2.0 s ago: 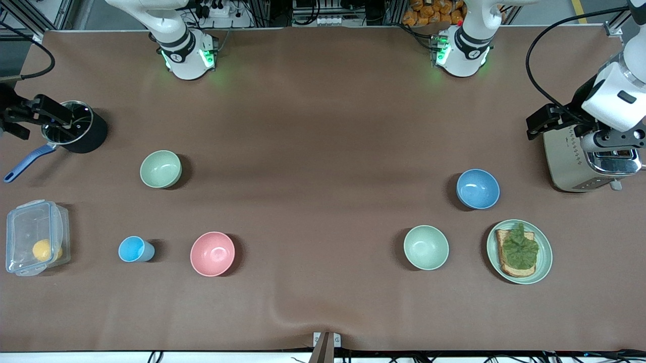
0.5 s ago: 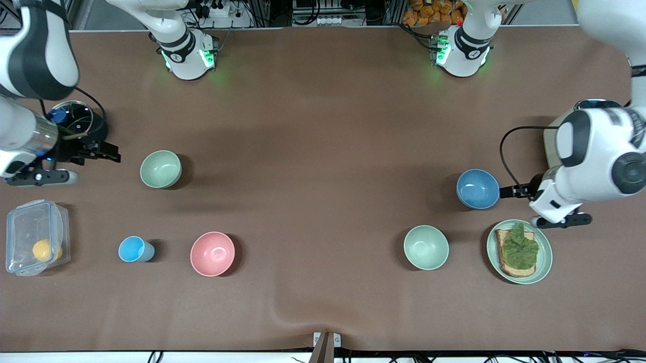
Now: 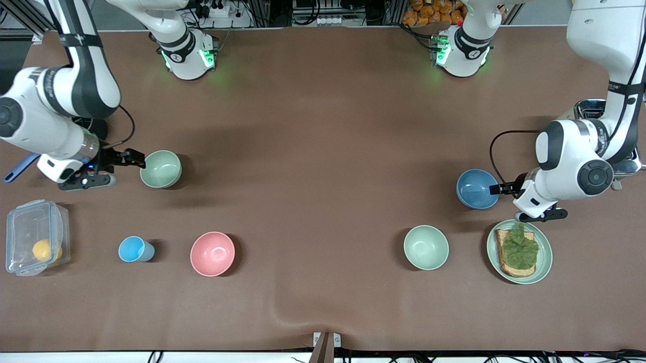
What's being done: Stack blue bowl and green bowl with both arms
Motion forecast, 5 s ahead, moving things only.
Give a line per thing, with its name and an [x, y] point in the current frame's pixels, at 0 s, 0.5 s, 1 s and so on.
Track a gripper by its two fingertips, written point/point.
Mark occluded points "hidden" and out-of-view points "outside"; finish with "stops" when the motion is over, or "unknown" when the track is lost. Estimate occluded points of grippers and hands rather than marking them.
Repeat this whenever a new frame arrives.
green bowl: [160, 169] [160, 169] [160, 169] [160, 169] [169, 173] [195, 173] [236, 169] [278, 165] [302, 162] [325, 160] [333, 159]
blue bowl: [477, 189] [477, 189] [477, 189] [477, 191] [476, 198] [478, 201] [481, 203] stops
robot's left gripper: [493, 191]/[519, 188] [489, 190]/[510, 187] [492, 189]/[503, 188] [495, 190]/[497, 190] [493, 198]/[494, 198] [501, 201]/[503, 201] [502, 204]/[504, 204] stops
robot's right gripper: [114, 170]/[143, 166] [116, 177]/[142, 171] [125, 179]/[145, 175] [138, 177]/[148, 175] [150, 175]/[151, 175] [172, 173]/[173, 174] [211, 166]/[212, 166] [265, 154]/[266, 154] [301, 148]/[302, 149] [317, 149]/[318, 150] [322, 148]/[323, 148]

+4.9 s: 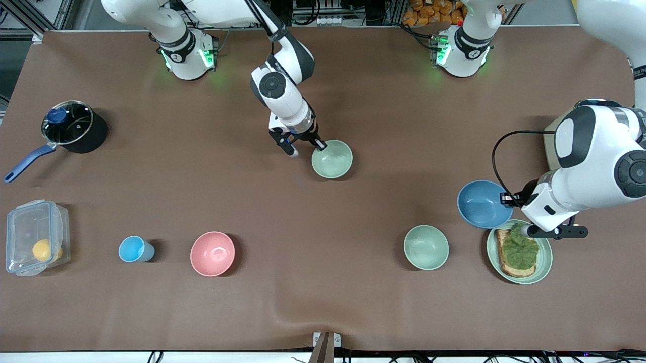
blue bowl: [484, 205] [481, 204] [465, 199] [423, 182] [389, 169] [373, 162] [361, 159] [345, 155] [337, 155] stops
robot's left gripper: [507, 204]/[509, 204] [504, 205]/[506, 205] [485, 200]/[487, 200] [440, 182]/[442, 182] [409, 165]/[411, 165] [391, 157]/[393, 157] [380, 155]/[382, 155] [364, 150]/[365, 150] [354, 150]/[355, 150] stops
robot's right gripper: [321, 148]/[322, 149] [319, 144]/[327, 153] [310, 140]/[325, 158] [299, 144]/[309, 166] [287, 154]/[292, 179] [302, 157]/[305, 181] [306, 156]/[310, 179] stops

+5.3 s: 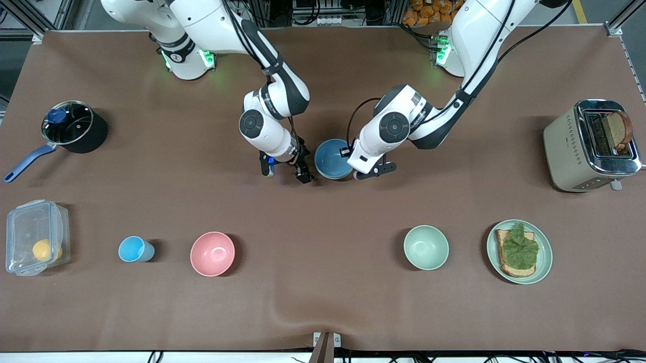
robot's left gripper: [351, 154]/[354, 153] [343, 160]/[363, 154] [364, 167]/[390, 158] [422, 171]/[453, 159] [476, 171]/[509, 159] [493, 165]/[528, 153] [513, 159]/[552, 151] [522, 153]/[562, 146] [522, 148]/[562, 142] [521, 144]/[561, 139] [521, 141]/[562, 138]
robot's right gripper: [308, 155]/[312, 178] [308, 155]/[313, 178] [307, 153]/[312, 177] [293, 150]/[301, 173] [260, 143]/[272, 166] [194, 141]/[213, 164] [126, 151]/[149, 170] [92, 145]/[123, 155] [49, 125]/[86, 128] stops

